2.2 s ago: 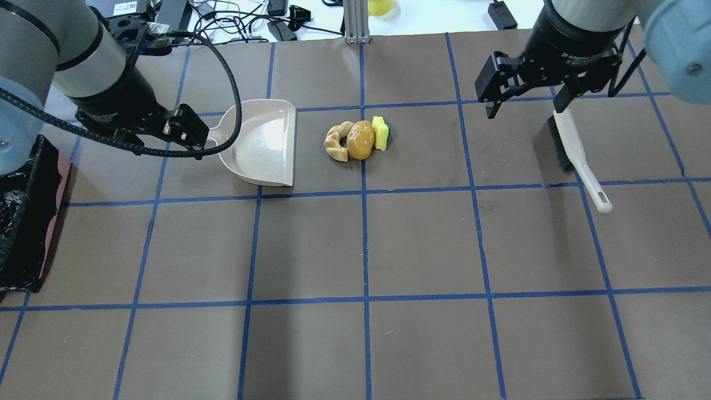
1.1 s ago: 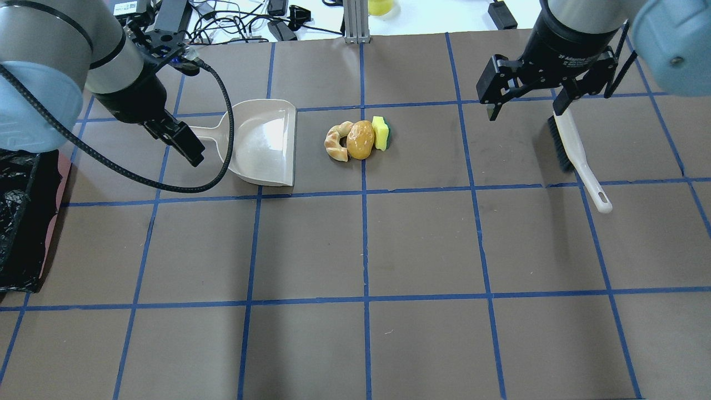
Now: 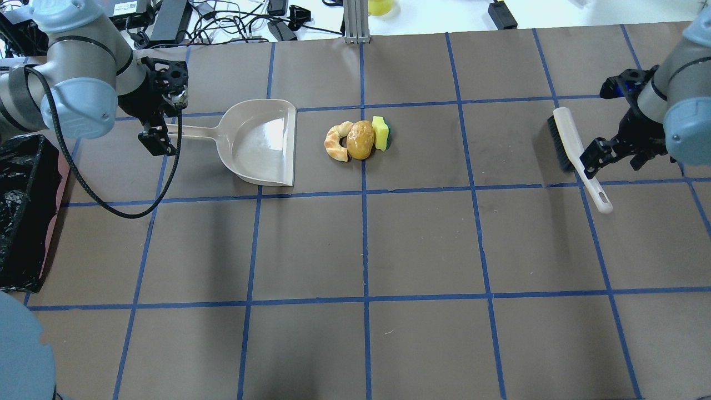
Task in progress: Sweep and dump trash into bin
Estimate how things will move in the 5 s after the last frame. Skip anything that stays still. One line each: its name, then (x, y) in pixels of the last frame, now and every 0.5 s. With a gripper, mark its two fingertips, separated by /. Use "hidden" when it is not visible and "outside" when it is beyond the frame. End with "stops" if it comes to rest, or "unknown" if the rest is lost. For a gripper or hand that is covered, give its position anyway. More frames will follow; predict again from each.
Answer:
white hand brush with black bristles: (577, 156) (577, 156) (577, 156) (577, 156) (573, 153) (565, 145) (557, 138) (520, 134) (467, 131) (423, 135) (392, 143)
robot's left gripper: (176, 120)/(175, 155) (180, 109)/(175, 142) (184, 103)/(180, 135) (184, 115)/(180, 144) (183, 124)/(181, 152) (186, 128)/(185, 152) (187, 132)/(186, 151) (187, 133)/(187, 149) (190, 134)/(189, 145) stops
robot's right gripper: (588, 175)/(631, 168) (586, 195)/(625, 188) (581, 200)/(618, 193) (581, 202)/(614, 196) (589, 203)/(602, 201) (590, 200)/(602, 199) (576, 187)/(588, 186) (526, 178)/(539, 177) (465, 172)/(478, 170) (426, 181)/(438, 180) (396, 193)/(408, 193)

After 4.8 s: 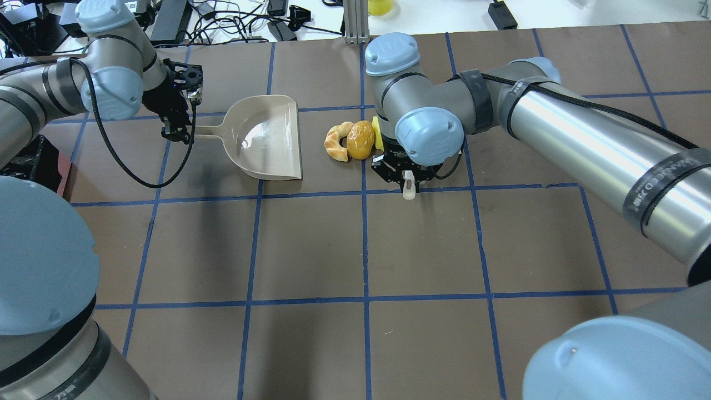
white hand brush with black bristles: (401, 142) (373, 144) (337, 145) (313, 149) (307, 151) (301, 152) (291, 152) (276, 154) (261, 152) (251, 148) (249, 144)
croissant: (338, 141) (333, 142) (308, 146) (286, 153) (281, 154) (275, 154) (271, 154) hidden hidden (260, 157) (259, 157)
yellow-brown potato: (360, 140) (358, 140) hidden hidden hidden hidden hidden hidden hidden (267, 143) (265, 142)
robot's right gripper: (406, 190)/(418, 190) (375, 192)/(387, 193) (338, 192)/(350, 194) (313, 198)/(325, 199) (306, 198)/(318, 200) (300, 200)/(312, 201) (281, 204)/(293, 206) (251, 202)/(262, 207) (223, 187)/(234, 194) (206, 176)/(216, 185) (199, 164)/(210, 174)

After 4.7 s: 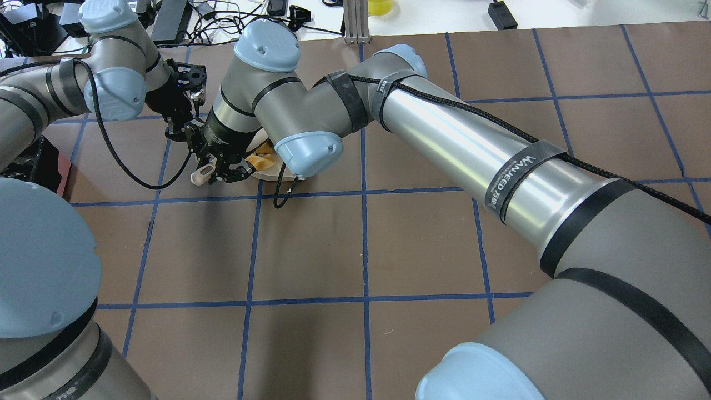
beige dustpan: (246, 137) (246, 137) (247, 138) (248, 138) (248, 138) (248, 138) (246, 138) (232, 137) (210, 135) (189, 133) (137, 139)
white hand brush with black bristles: (249, 147) (249, 142) (251, 142) (251, 142) (249, 138) (249, 130) (269, 115) (325, 110) (396, 113) (466, 115) (525, 122)
croissant: (259, 157) (259, 157) (259, 157) (259, 157) (259, 157) (258, 157) (256, 157) (241, 156) (218, 154) (195, 153) (143, 160)
yellow-brown potato: (265, 142) (265, 142) (265, 141) (265, 141) (265, 140) (265, 138) (261, 136) (247, 134) (227, 131) (207, 129) (158, 134)
yellow and green sponge: hidden hidden hidden hidden hidden hidden (289, 138) (275, 136) (255, 134) (234, 131) (187, 137)
robot's left gripper: (196, 134)/(195, 145) (196, 134)/(196, 145) (197, 136)/(196, 147) (197, 136)/(196, 147) (197, 136)/(197, 147) (197, 136)/(196, 147) (196, 135)/(196, 146) (196, 132)/(195, 143) (181, 130)/(181, 141) (143, 130)/(141, 141) (76, 133)/(72, 146)
robot's right gripper: (202, 171)/(212, 180) (200, 164)/(211, 174) (205, 166)/(216, 175) (209, 168)/(219, 176) (204, 160)/(213, 169) (202, 150)/(210, 161) (232, 140)/(240, 150) (304, 143)/(313, 150) (388, 135)/(401, 139) (459, 155)/(473, 158) (525, 172)/(540, 172)

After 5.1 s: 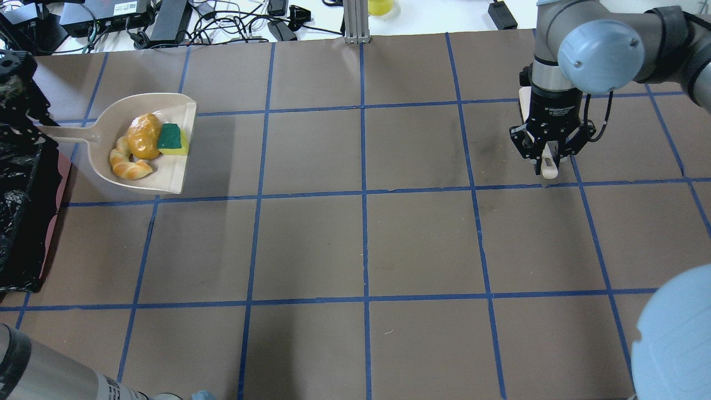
beige dustpan: (122, 141) (38, 163) (5, 185) (0, 185) hidden hidden hidden hidden hidden hidden hidden
white hand brush with black bristles: (535, 124) (568, 129) (579, 132) (573, 135) (569, 137) (569, 139) stops
croissant: (128, 162) (34, 186) hidden hidden hidden hidden hidden hidden hidden hidden (2, 226)
yellow-brown potato: (144, 136) (56, 158) (9, 173) hidden hidden hidden hidden hidden hidden (0, 246) (0, 246)
yellow and green sponge: (173, 139) (86, 163) (24, 185) hidden hidden hidden hidden hidden hidden hidden hidden
robot's left gripper: (58, 136)/(53, 149) outside outside outside outside outside outside outside outside outside outside
robot's right gripper: (540, 173)/(555, 172) (581, 176)/(595, 174) (591, 178)/(604, 177) (579, 180)/(591, 179) (576, 183)/(588, 182) (577, 184)/(589, 183) (572, 183)/(596, 181) (582, 166)/(621, 162) (607, 110)/(662, 103) (550, 88)/(609, 77) (521, 87)/(584, 75)

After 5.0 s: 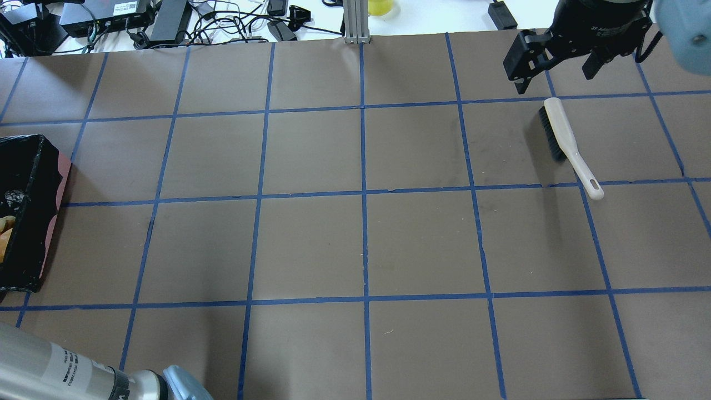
beige dustpan: hidden hidden (0, 157) (64, 113) (165, 107) (216, 120) (227, 131) (232, 137) stops
robot's left gripper: outside outside outside (0, 73)/outside (115, 84)/(109, 96) (163, 109)/(160, 119) (175, 120)/(172, 131) (180, 128)/(177, 138) (185, 122)/(180, 139) (196, 105)/(194, 123) (213, 92)/(219, 112)
robot's right gripper: (521, 88)/(583, 75) (522, 82)/(588, 70) (509, 96)/(572, 87) (508, 98)/(570, 90) (507, 98)/(570, 90) (502, 97)/(564, 90) (498, 97)/(560, 91) stops

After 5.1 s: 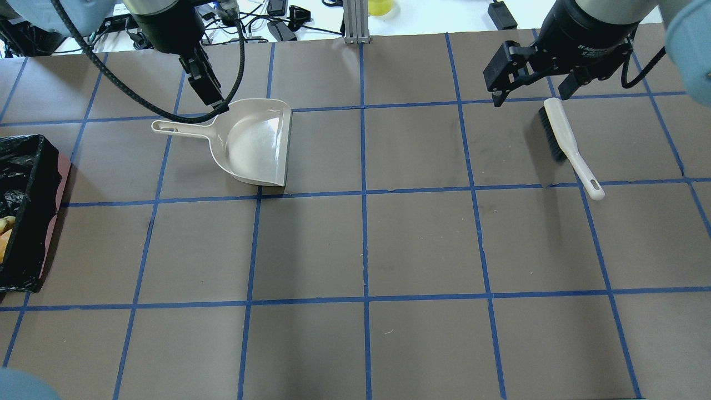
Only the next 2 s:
robot's left gripper: (217, 92)/(224, 113) (198, 103)/(215, 125) (189, 108)/(219, 122) (176, 109)/(221, 120) (137, 81)/(194, 93)

